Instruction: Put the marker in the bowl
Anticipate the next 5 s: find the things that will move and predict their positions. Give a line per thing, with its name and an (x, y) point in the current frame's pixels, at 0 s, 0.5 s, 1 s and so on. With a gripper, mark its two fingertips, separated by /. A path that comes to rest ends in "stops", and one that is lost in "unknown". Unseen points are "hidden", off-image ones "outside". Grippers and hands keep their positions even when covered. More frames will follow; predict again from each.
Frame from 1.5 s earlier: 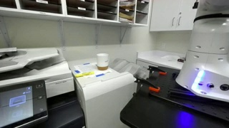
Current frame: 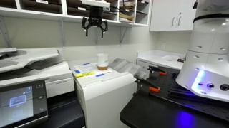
yellow highlighter marker: (84, 74) (84, 74) (84, 74) (84, 74) (84, 74) (85, 74) (85, 73) (85, 60) (96, 46) (103, 43) (105, 46)
gripper: (101, 38)/(87, 36) (100, 39)/(86, 38) (98, 48)/(86, 46) (95, 66)/(87, 65) (93, 72)/(85, 70) (93, 73)/(88, 72) (90, 72)/(88, 72) (88, 58)/(86, 57) (99, 43)/(97, 43) (105, 38)/(103, 38) (107, 44)/(105, 44)

